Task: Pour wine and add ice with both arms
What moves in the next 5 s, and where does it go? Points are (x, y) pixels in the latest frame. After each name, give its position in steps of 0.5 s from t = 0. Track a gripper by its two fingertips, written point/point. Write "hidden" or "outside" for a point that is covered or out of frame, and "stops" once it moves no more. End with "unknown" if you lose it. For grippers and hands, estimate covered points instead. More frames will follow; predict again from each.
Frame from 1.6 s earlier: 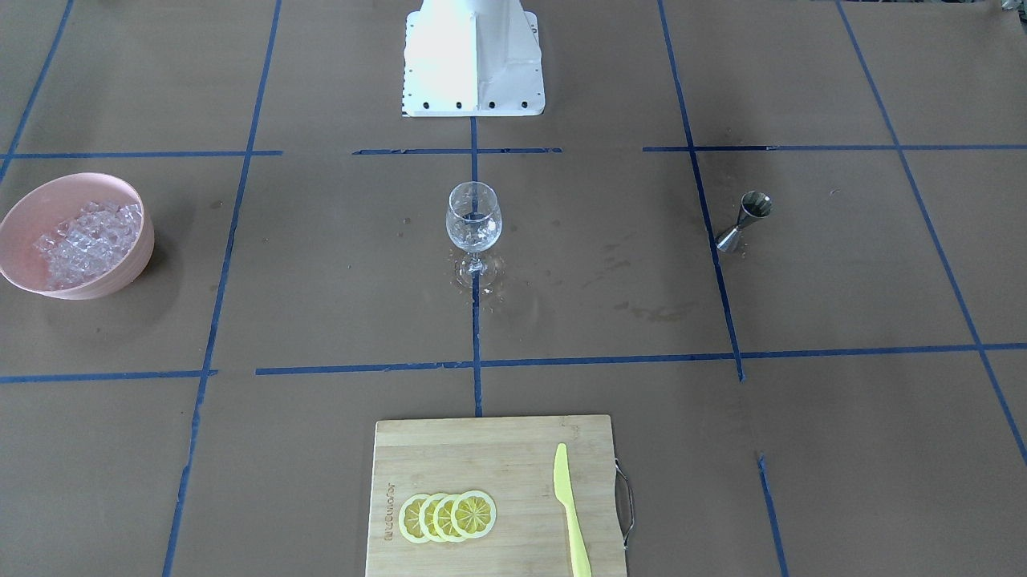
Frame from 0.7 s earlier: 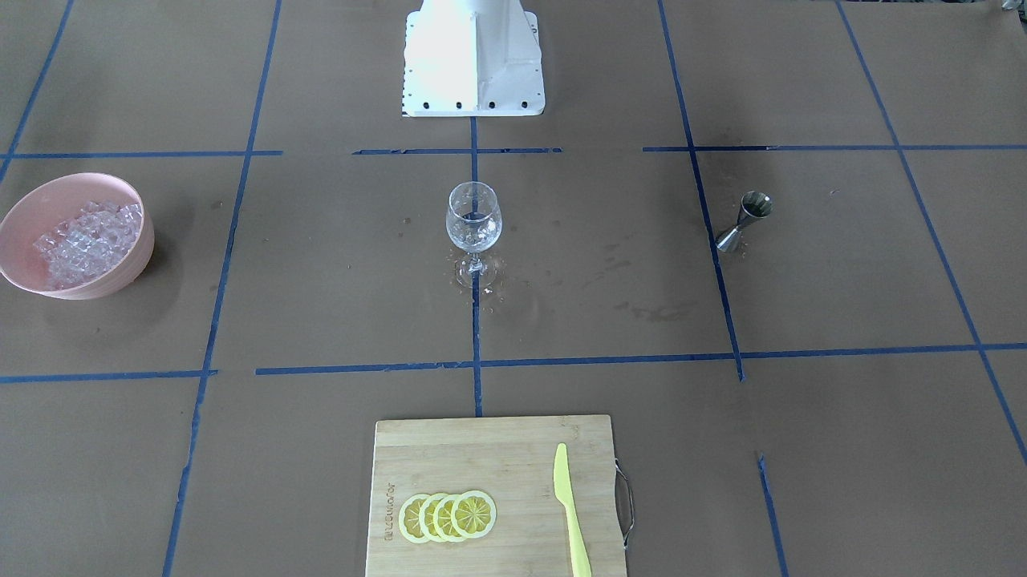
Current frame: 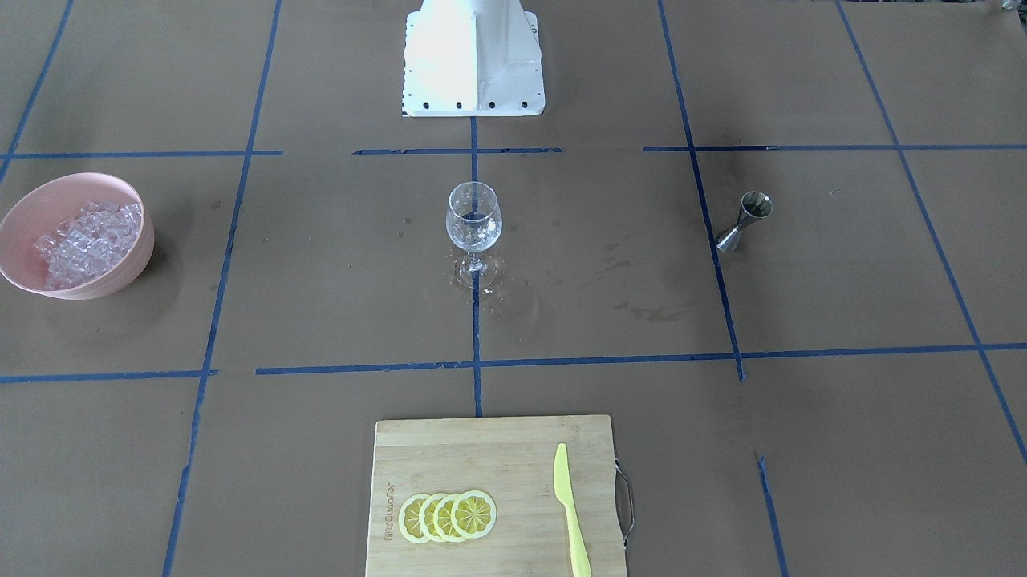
robot's left gripper: outside outside outside/(1021, 195) (964, 224)/(891, 200) (850, 218)/(788, 203) (809, 207)/(749, 198) (784, 208)/(727, 200) (776, 219)/(721, 213) (764, 230)/(713, 225) (754, 236)/(724, 232) (752, 237)/(729, 234)

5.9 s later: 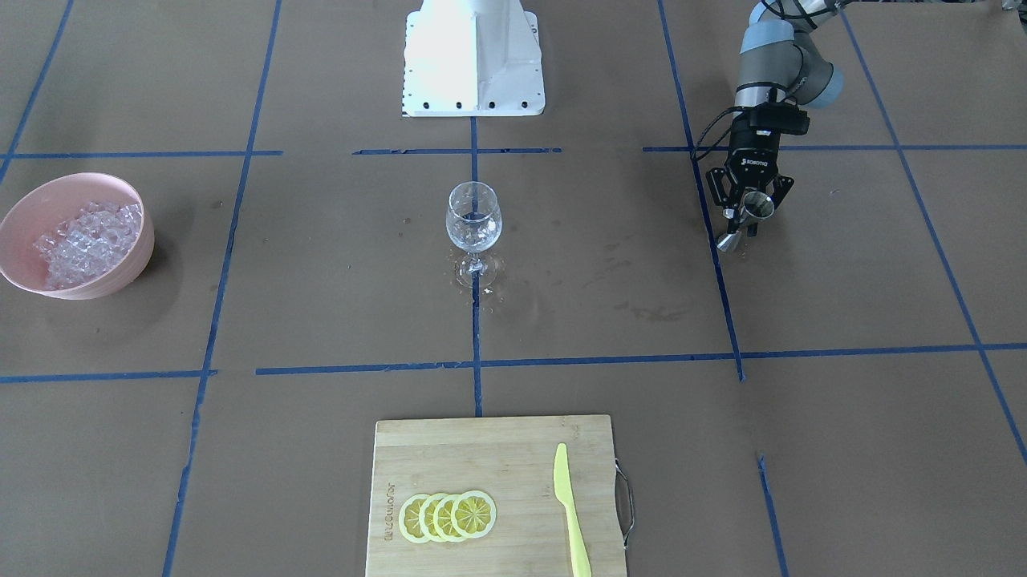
steel jigger: (745, 221) (740, 215) (735, 208) (681, 206) (627, 204) (575, 202) (542, 204) (531, 205) stops
robot's left gripper: (754, 236)/(731, 234) (747, 234)/(735, 232) (736, 225)/(723, 223) (687, 219)/(673, 216) (633, 221)/(619, 217) (579, 225)/(565, 221) (545, 228)/(532, 225) (536, 228)/(524, 226) (534, 227)/(522, 226) (536, 224)/(527, 225) (531, 218)/(525, 221)

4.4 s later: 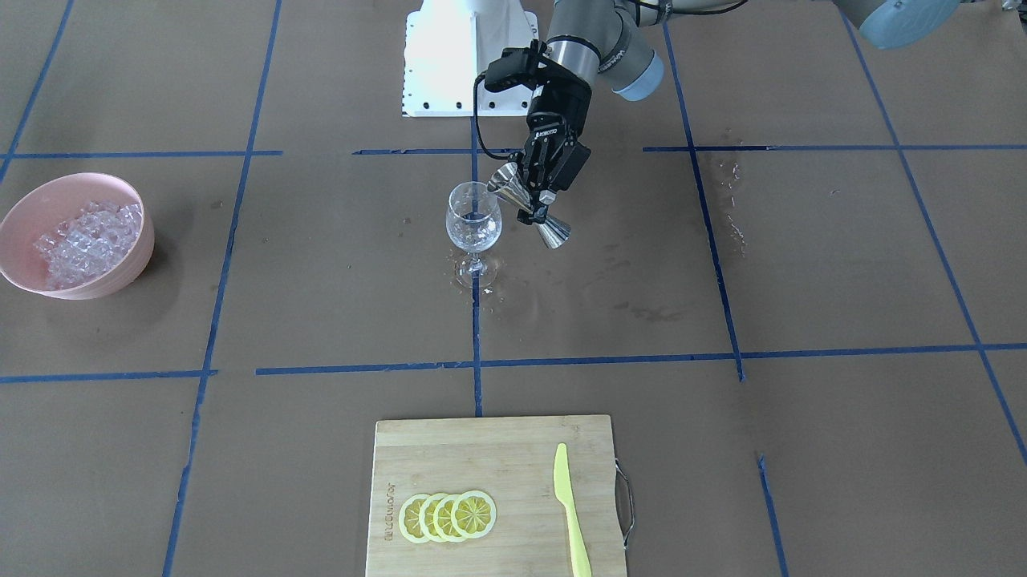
steel jigger: (530, 205) (530, 202) (530, 198) (530, 195) (530, 191) (531, 187) (537, 183) (560, 179) (583, 174) (638, 180) (707, 191)
robot's left gripper: (536, 225)/(527, 225) (532, 218)/(525, 221) (532, 215)/(528, 220) (535, 212)/(534, 218) (537, 208)/(537, 215) (535, 207)/(536, 213) (539, 196)/(538, 203) (545, 193)/(540, 200) (580, 187)/(572, 192) (653, 204)/(642, 203) (750, 204)/(737, 200)

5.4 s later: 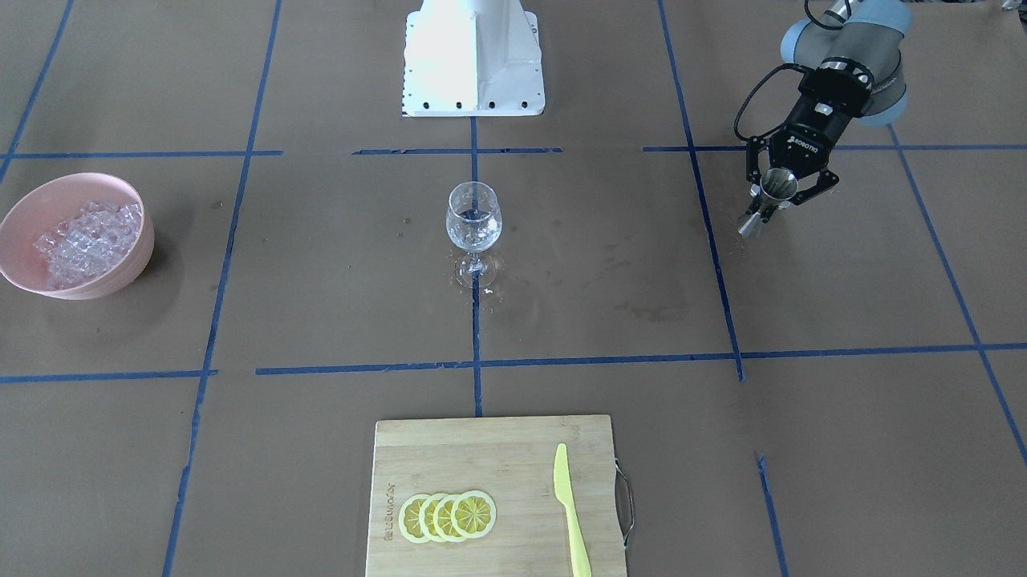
steel jigger: (769, 200) (792, 227) (781, 231) (763, 232) (753, 232) (749, 231) stops
robot's left gripper: (763, 221)/(750, 214) (787, 246)/(774, 240) (781, 258)/(768, 253) (757, 253)/(745, 248) (748, 250)/(736, 245) (744, 249)/(733, 244) (742, 248)/(730, 243) (746, 248)/(727, 241) (762, 245)/(714, 227) (771, 235)/(717, 215) (790, 234)/(731, 214)

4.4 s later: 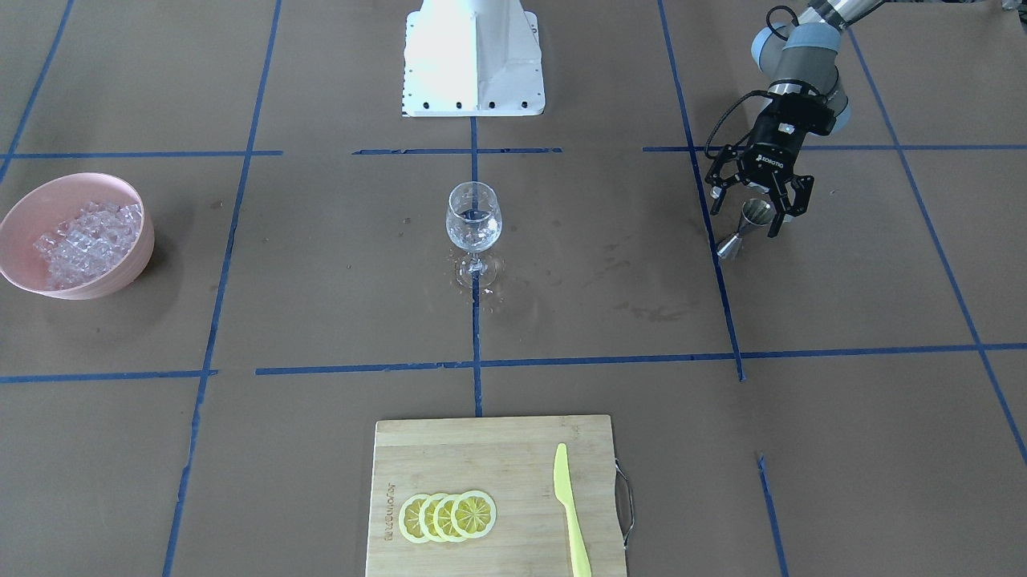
robot's left gripper: (770, 236)/(716, 216) (787, 233)/(729, 213) (839, 260)/(774, 237) (1000, 306)/(916, 285) outside outside outside outside outside stops
robot's right gripper: outside outside outside outside outside outside outside outside outside (31, 206)/outside (78, 215)/(19, 227)

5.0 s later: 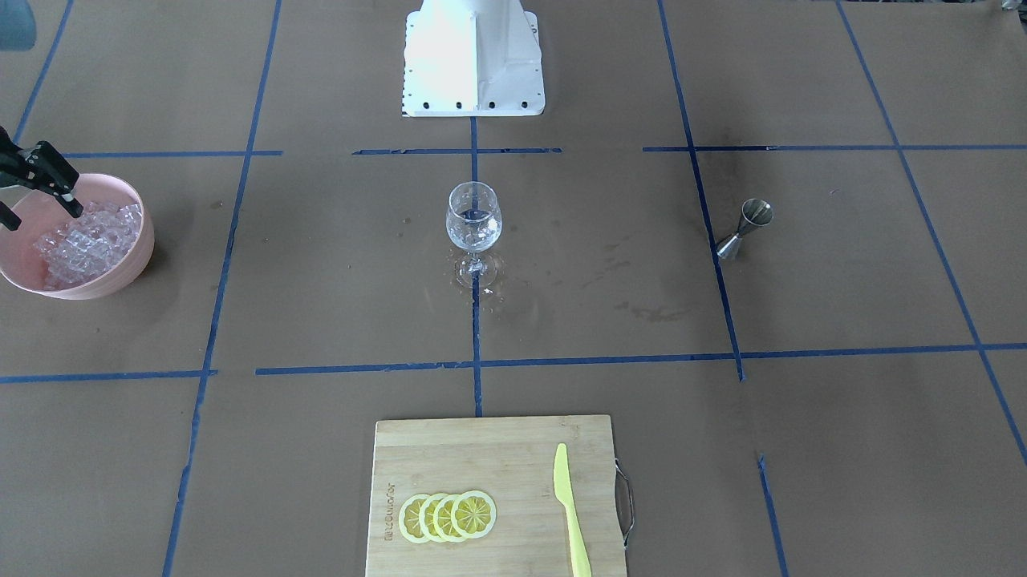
clear ice cube: (82, 239) (82, 239) (82, 239) (82, 239) (79, 237) (74, 233) (69, 229) (133, 211) (235, 195) (343, 184) (450, 173)
robot's right gripper: (79, 215)/(20, 227) (98, 215)/(41, 234) (103, 215)/(56, 240) (105, 222)/(61, 248) (100, 231)/(64, 253) (86, 240)/(72, 248) (74, 232)/(59, 241) (126, 211)/(109, 219) (291, 183)/(275, 189) (420, 167)/(404, 170) (465, 178)/(449, 181)

